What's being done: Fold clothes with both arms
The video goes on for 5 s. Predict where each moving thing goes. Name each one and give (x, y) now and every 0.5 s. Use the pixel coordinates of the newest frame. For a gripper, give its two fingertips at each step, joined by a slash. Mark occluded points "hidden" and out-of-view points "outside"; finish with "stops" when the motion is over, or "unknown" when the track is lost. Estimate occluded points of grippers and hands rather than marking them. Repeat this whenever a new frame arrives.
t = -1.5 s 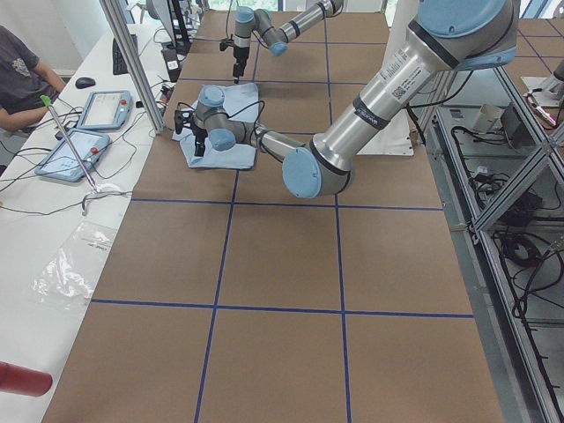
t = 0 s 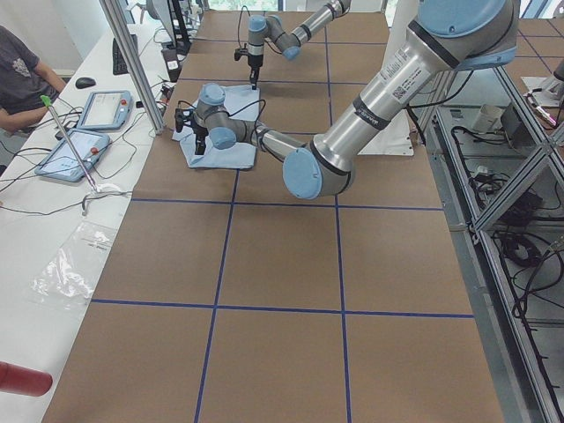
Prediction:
light blue shirt: (220, 128) (234, 119) (248, 111) (277, 99) (298, 92) (305, 93) stops
robot's left gripper: (197, 154)/(197, 135) (197, 154)/(197, 135) (198, 150)/(197, 131) (199, 148)/(198, 128) (202, 150)/(200, 131) (203, 148)/(202, 128) (232, 134)/(231, 114) (259, 124)/(256, 105) (267, 122)/(264, 103) (275, 119)/(271, 101) (283, 121)/(279, 104)
robot's right gripper: (254, 90)/(254, 90) (261, 83)/(261, 83) (285, 66)/(285, 66) (324, 59)/(324, 59) (356, 67)/(356, 67) (358, 70)/(355, 70) (332, 62)/(328, 62) (306, 43)/(304, 45) (298, 30)/(296, 33) (294, 25)/(293, 28) (291, 25)/(290, 28)

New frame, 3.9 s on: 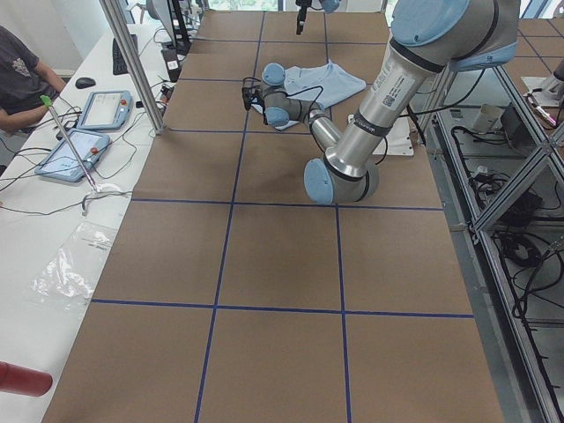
light blue shirt: (305, 93) (305, 93) (305, 93) (305, 93) (305, 93) (305, 93) (305, 93) (305, 93) (305, 93) (297, 99) (282, 109)
robot's left gripper: (266, 122)/(263, 103) (273, 119)/(270, 101) (281, 120)/(277, 102) (289, 127)/(284, 110) (287, 128)/(282, 112) (285, 130)/(281, 114) (284, 131)/(281, 117) (284, 131)/(281, 119) (283, 127)/(282, 124) (268, 125)/(268, 125) (231, 137)/(231, 137)
robot's right gripper: (299, 31)/(297, 34) (294, 25)/(293, 29) (291, 24)/(290, 28) stops

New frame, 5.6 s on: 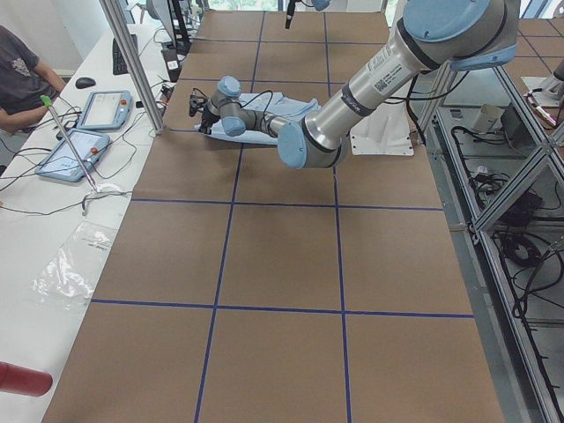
robot's left gripper: (202, 132)/(202, 132) (197, 133)/(197, 130) (196, 135)/(196, 119) (202, 141)/(202, 122) (215, 151)/(216, 132) (227, 148)/(229, 129) stops
robot's right gripper: (287, 26)/(287, 29) (286, 26)/(286, 29) (285, 27)/(285, 30) (280, 37)/(280, 39) (278, 61)/(278, 58) (283, 87)/(282, 80) (295, 106)/(292, 95) (301, 114)/(296, 101) stops

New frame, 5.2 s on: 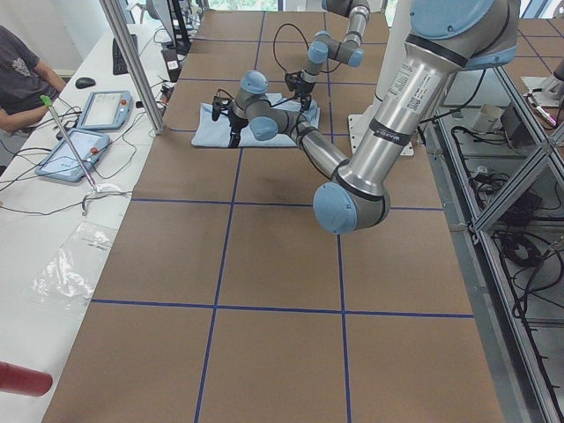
robot's left gripper: (231, 147)/(232, 128) (232, 146)/(234, 127) (234, 146)/(235, 127) (234, 146)/(235, 127) (232, 149)/(234, 130) (232, 150)/(234, 131) (232, 150)/(234, 131) (232, 148)/(234, 129) (233, 139)/(235, 119) (234, 132)/(236, 113) (249, 128)/(250, 109)
robot's right gripper: (300, 112)/(295, 99) (298, 101)/(292, 88) (297, 86)/(292, 73) (285, 89)/(279, 77) (273, 99)/(268, 86) (270, 105)/(265, 91) (271, 108)/(266, 94) (271, 107)/(265, 94) (266, 94)/(259, 81) (260, 80)/(253, 68) (260, 77)/(254, 67)

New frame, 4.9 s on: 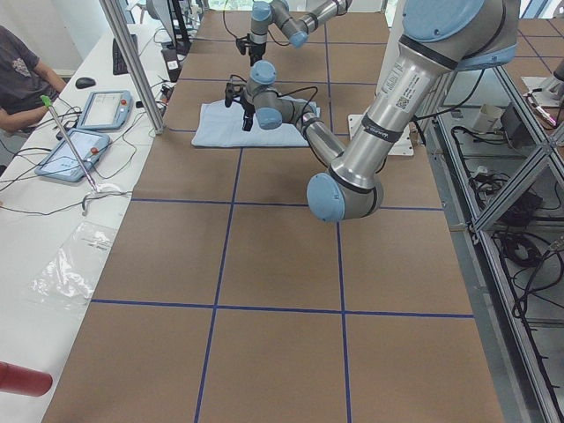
robot's left gripper: (243, 130)/(245, 110) (279, 126)/(277, 107) (309, 138)/(305, 121) (315, 145)/(311, 130) (316, 147)/(313, 133) (315, 147)/(312, 135) (315, 146)/(312, 135) (314, 146)/(312, 136) (314, 147)/(312, 137) (314, 144)/(312, 139) (312, 137)/(311, 137)
robot's right gripper: (259, 78)/(253, 67) (266, 73)/(262, 64) (278, 71)/(276, 64) (282, 73)/(280, 65) stops

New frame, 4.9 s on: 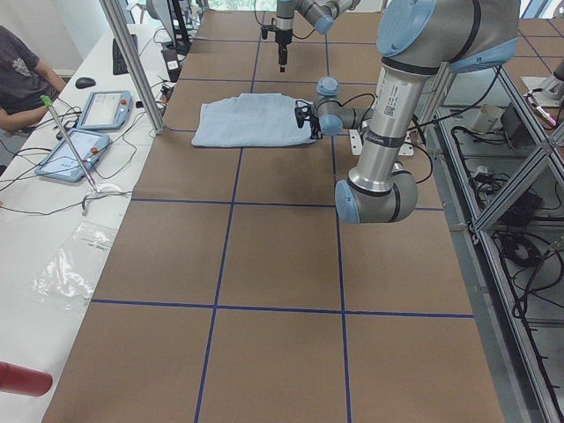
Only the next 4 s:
robot's right gripper: (282, 72)/(281, 65) (289, 81)/(292, 74) (304, 100)/(311, 93) (307, 109)/(317, 102) (309, 112)/(319, 104) (309, 113)/(320, 105) (310, 113)/(318, 108) (312, 113)/(316, 109) (314, 111)/(314, 111)

